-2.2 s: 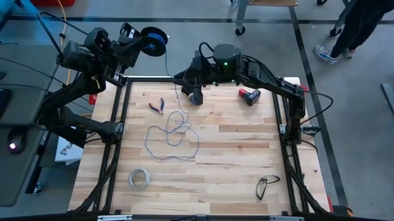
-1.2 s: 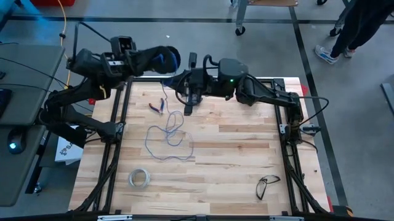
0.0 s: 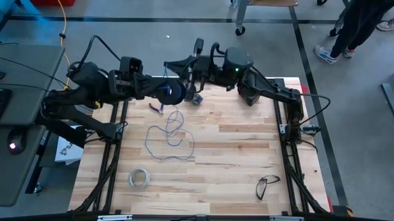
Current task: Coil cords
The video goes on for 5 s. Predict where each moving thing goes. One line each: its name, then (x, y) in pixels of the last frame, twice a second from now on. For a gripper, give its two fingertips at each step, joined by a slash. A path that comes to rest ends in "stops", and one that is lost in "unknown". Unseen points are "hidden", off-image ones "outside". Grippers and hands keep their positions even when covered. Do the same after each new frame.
black spool with blue cord: (171, 91) (167, 78) (163, 64) (161, 53) (163, 53) (164, 53) (163, 52) (165, 55) (173, 70) (174, 83) (167, 95)
robot's left gripper: (168, 80)/(168, 80) (161, 77)/(161, 77) (155, 53)/(155, 53) (155, 51)/(155, 51) (158, 52)/(158, 52) (157, 51)/(157, 51) (157, 50)/(157, 50) (158, 47)/(158, 47) (168, 59)/(168, 59) (171, 72)/(171, 72) (165, 86)/(165, 86)
robot's right gripper: (164, 64)/(164, 64) (179, 55)/(179, 55) (183, 59)/(183, 59) (184, 76)/(185, 70) (179, 93)/(180, 85) (175, 89)/(176, 83) (175, 85)/(175, 84) (170, 93)/(170, 92) (162, 86)/(162, 86) (159, 85)/(159, 85) (161, 80)/(161, 80)

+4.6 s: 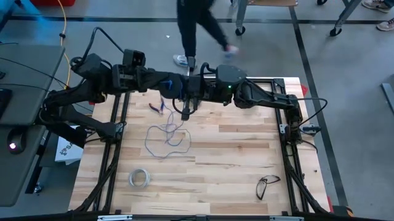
black spool with blue cord: (173, 86) (166, 98) (166, 90) (164, 76) (162, 62) (160, 51) (160, 52) (160, 52) (165, 61) (170, 73) (173, 87)
robot's left gripper: (170, 75)/(170, 75) (165, 88)/(165, 88) (164, 84)/(164, 84) (160, 61)/(160, 61) (155, 52)/(155, 52) (153, 48)/(153, 48) (157, 51)/(157, 51) (153, 48)/(153, 48) (155, 48)/(155, 48) (168, 63)/(168, 63) (170, 79)/(170, 79)
robot's right gripper: (159, 85)/(159, 85) (162, 79)/(162, 79) (175, 66)/(175, 66) (179, 66)/(179, 66) (178, 70)/(178, 70) (178, 81)/(179, 74) (176, 92)/(176, 84) (177, 92)/(177, 85) (168, 94)/(168, 94) (163, 84)/(163, 84) (164, 70)/(164, 70)

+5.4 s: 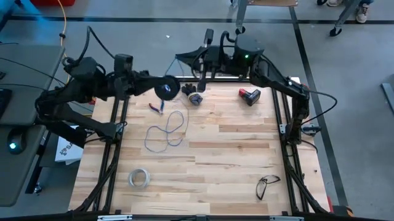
black spool with blue cord: (167, 88) (163, 61) (164, 71) (167, 82) (166, 85) (165, 84) (164, 73) (163, 58) (163, 49) (164, 47) (167, 47)
robot's left gripper: (165, 82)/(165, 82) (160, 58)/(160, 58) (166, 76)/(166, 76) (167, 81)/(167, 81) (168, 82)/(168, 82) (167, 83)/(167, 83) (164, 73)/(164, 73) (158, 54)/(158, 54) (158, 44)/(158, 44) (156, 41)/(156, 41) (161, 39)/(161, 39)
robot's right gripper: (176, 55)/(176, 55) (186, 53)/(186, 53) (191, 65)/(191, 64) (177, 91)/(178, 82) (173, 86)/(174, 79) (181, 80)/(181, 80) (181, 81)/(181, 81) (178, 80)/(178, 79) (178, 82)/(181, 73) (177, 83)/(178, 77) (173, 86)/(173, 86)

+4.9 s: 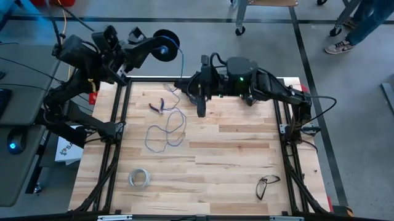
black spool with blue cord: (165, 45) (177, 56) (182, 70) (178, 82) (173, 92) (170, 97) (168, 76) (161, 56) (162, 56) (162, 55) (161, 52)
robot's left gripper: (157, 40)/(157, 40) (174, 44)/(174, 44) (180, 55)/(180, 55) (174, 66)/(174, 66) (174, 85)/(174, 85) (171, 94)/(171, 94) (168, 75)/(168, 75) (162, 57)/(162, 57) (161, 57)/(161, 57) (160, 55)/(160, 55) (159, 53)/(159, 53)
robot's right gripper: (175, 85)/(175, 85) (166, 83)/(166, 83) (162, 81)/(162, 81) (161, 83)/(161, 83) (162, 77)/(162, 77) (173, 62)/(173, 62) (185, 62)/(185, 62) (187, 71)/(188, 68) (177, 87)/(180, 78) (181, 89)/(183, 80) (185, 86)/(189, 78)

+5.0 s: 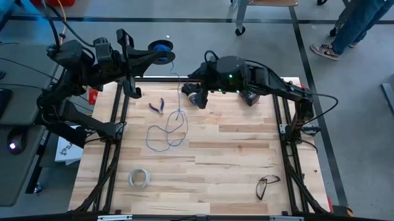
black spool with blue cord: (161, 52) (161, 52) (162, 53) (166, 62) (173, 80) (171, 91) (167, 96) (167, 99) (173, 97) (170, 79) (167, 71)
robot's left gripper: (159, 53)/(159, 53) (159, 52)/(159, 52) (159, 52)/(159, 52) (164, 57)/(164, 57) (171, 71)/(171, 71) (172, 81)/(172, 81) (167, 82)/(167, 82) (169, 92)/(169, 92) (176, 96)/(176, 96) (173, 80)/(173, 80) (167, 74)/(167, 74)
robot's right gripper: (185, 86)/(189, 78) (177, 91)/(179, 84) (177, 87)/(178, 87) (168, 95)/(168, 95) (163, 94)/(163, 94) (163, 90)/(163, 90) (166, 88)/(166, 88) (172, 83)/(172, 83) (176, 82)/(176, 82) (185, 75)/(185, 75) (189, 74)/(189, 74)

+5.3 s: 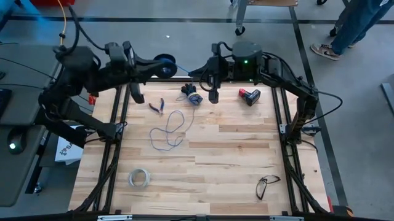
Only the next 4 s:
black spool with blue cord: (165, 66) (168, 57) (169, 53) (169, 53) (168, 52) (167, 52) (166, 54) (167, 60) (172, 75)
thin blue cord: (174, 120) (172, 119) (170, 117) (170, 118) (171, 118) (170, 117) (167, 117) stops
robot's left gripper: (163, 62)/(163, 62) (168, 55)/(168, 55) (165, 48)/(165, 48) (165, 49)/(165, 49) (165, 49)/(165, 49) (163, 47)/(163, 47) (160, 44)/(160, 44) (160, 48)/(160, 48) (172, 65)/(172, 65)
robot's right gripper: (189, 75)/(189, 75) (184, 77)/(184, 77) (182, 85)/(182, 77) (179, 90)/(180, 80) (174, 92)/(175, 83) (175, 90)/(175, 86) (172, 92)/(172, 92) (159, 91)/(159, 91) (157, 89)/(157, 89)

